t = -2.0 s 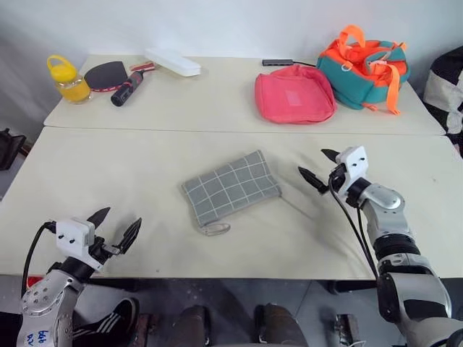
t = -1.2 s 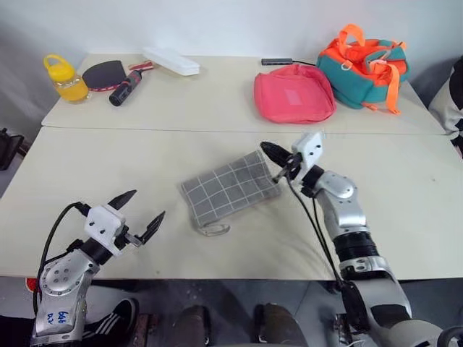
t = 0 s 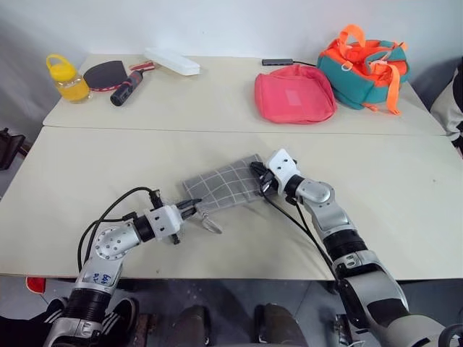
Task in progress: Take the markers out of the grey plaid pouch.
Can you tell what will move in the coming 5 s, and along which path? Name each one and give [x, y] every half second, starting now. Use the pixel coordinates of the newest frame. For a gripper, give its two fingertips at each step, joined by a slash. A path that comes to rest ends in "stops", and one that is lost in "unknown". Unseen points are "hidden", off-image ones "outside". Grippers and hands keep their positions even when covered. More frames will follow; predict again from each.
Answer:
grey plaid pouch: [229, 184] [231, 183] [237, 182] [242, 181] [238, 181] [234, 179] [231, 173] [231, 172] [239, 176] [241, 178] [245, 179]
left gripper: [202, 200]/[200, 207] [203, 197]/[200, 205] [208, 197]/[205, 205] [213, 197]/[210, 205] [208, 196]/[206, 203] [200, 192]/[198, 199] [191, 184]/[193, 189] [192, 183]/[194, 189] [203, 188]/[204, 194] [204, 187]/[205, 193] [209, 189]/[210, 195]
right gripper: [250, 166]/[252, 163] [247, 169]/[258, 158] [236, 192]/[243, 185] [225, 216]/[228, 212] [253, 198]/[259, 191] [286, 161]/[300, 148] [249, 166]/[252, 159] [245, 179]/[247, 175] [228, 184]/[229, 180] [230, 185]/[234, 174] [233, 188]/[236, 176]

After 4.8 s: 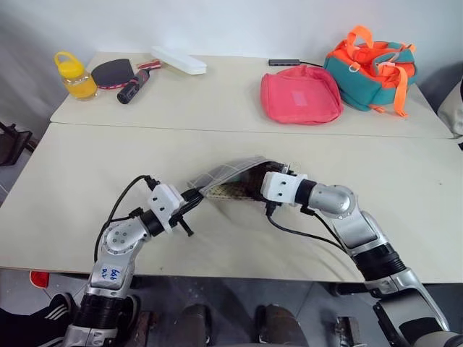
grey plaid pouch: [240, 179] [251, 179] [253, 181] [255, 181] [261, 182] [277, 189] [275, 190] [273, 191] [272, 193] [271, 193] [272, 189]
green highlighter: hidden hidden hidden hidden hidden hidden hidden hidden hidden [266, 198] [261, 175]
left gripper: [204, 187]/[205, 193] [217, 192]/[218, 198] [222, 194]/[224, 200] [226, 194]/[228, 201] [219, 190]/[221, 195] [240, 202]/[242, 205] [238, 202]/[240, 205] [237, 202]/[238, 206] [237, 202]/[239, 207] [234, 201]/[237, 206] [234, 197]/[235, 202]
right gripper: [234, 187]/[239, 173] [230, 190]/[233, 181] [233, 192]/[236, 181] [235, 194]/[238, 181] [229, 187]/[231, 182] [253, 194]/[252, 186] [249, 198]/[248, 188] [247, 202]/[246, 190] [248, 203]/[247, 192] [251, 201]/[251, 193] [251, 183]/[257, 168]

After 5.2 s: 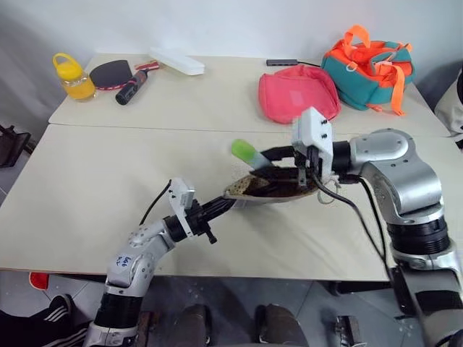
grey plaid pouch: [273, 186] [274, 189] [274, 188] [275, 188] [280, 190] [283, 201] [281, 203] [280, 204] [278, 204] [278, 203] [281, 200]
green highlighter: [257, 160] [311, 139] [310, 146] [309, 154] [311, 158] [310, 157] [305, 156] stops
black marker with red cap: [257, 192] [255, 192] [256, 192] [256, 191] hidden hidden hidden hidden hidden hidden [282, 203]
left gripper: [234, 196]/[236, 200] [233, 197]/[234, 202] [233, 198]/[235, 202] [234, 198]/[236, 202] [241, 201]/[243, 205] [246, 208]/[247, 211] [244, 208]/[246, 211] [244, 210]/[246, 213] [244, 210]/[245, 213] [243, 208]/[245, 212] [242, 203]/[244, 208]
right gripper: [250, 172]/[259, 153] [305, 145]/[310, 137] [286, 158]/[290, 152] [268, 171]/[270, 166] [278, 188]/[278, 184] [271, 200]/[270, 195] [266, 203]/[265, 197] [261, 210]/[262, 198] [258, 213]/[260, 200] [261, 212]/[261, 202] [271, 207]/[271, 200]

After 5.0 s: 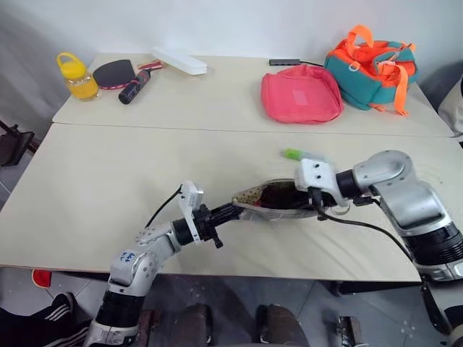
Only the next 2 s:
grey plaid pouch: [281, 200] [269, 176] [228, 158] [186, 148] [200, 153]
black marker with red cap: [282, 203] [276, 188] [269, 179] [291, 170] [287, 182]
left gripper: [242, 203]/[244, 208] [224, 197]/[226, 204] [191, 173]/[194, 178] [159, 162]/[165, 170] [174, 171]/[184, 184]
right gripper: [271, 207]/[271, 200] [279, 194]/[279, 181] [274, 186]/[277, 176] [294, 176]/[297, 164] [286, 189]/[292, 170]

